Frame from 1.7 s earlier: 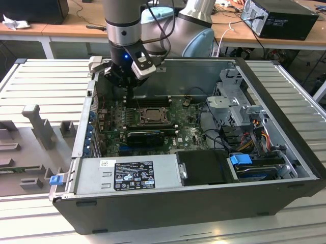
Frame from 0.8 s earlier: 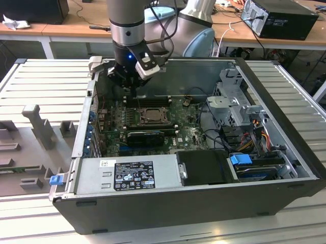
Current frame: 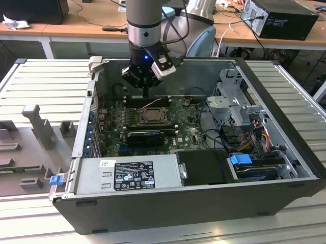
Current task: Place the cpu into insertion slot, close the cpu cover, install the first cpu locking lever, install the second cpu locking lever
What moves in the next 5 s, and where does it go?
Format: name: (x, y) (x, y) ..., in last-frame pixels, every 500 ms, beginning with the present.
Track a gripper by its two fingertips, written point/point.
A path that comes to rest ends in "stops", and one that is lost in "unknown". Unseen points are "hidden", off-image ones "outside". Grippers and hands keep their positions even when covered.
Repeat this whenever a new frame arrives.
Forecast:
gripper: (145, 97)/(145, 97) (151, 96)/(150, 96) (152, 97)/(151, 97) (152, 98)/(152, 98) (152, 100)/(152, 100) (154, 100)/(154, 100) (155, 101)/(155, 101) (156, 102)/(156, 102) (157, 104)/(157, 104) stops

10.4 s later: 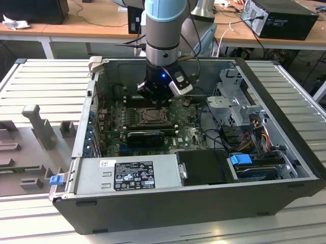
gripper: (158, 109)/(158, 109) (159, 106)/(158, 106) (159, 103)/(159, 103) (160, 107)/(159, 107) (160, 107)/(160, 107) (160, 106)/(160, 106) (161, 109)/(161, 109) (161, 114)/(161, 114) (158, 118)/(158, 118) (152, 120)/(152, 120) (147, 119)/(147, 119)

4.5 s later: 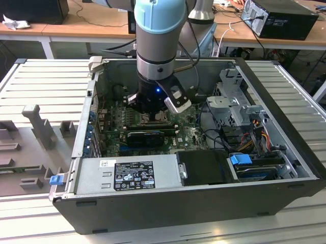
gripper: (152, 120)/(152, 120) (147, 119)/(147, 119) (145, 121)/(145, 121) (144, 123)/(144, 123) (142, 124)/(142, 124) (142, 125)/(141, 125) (141, 124)/(141, 124) (140, 124)/(139, 124) (139, 124)/(138, 124) (138, 119)/(138, 119) (138, 115)/(138, 115)

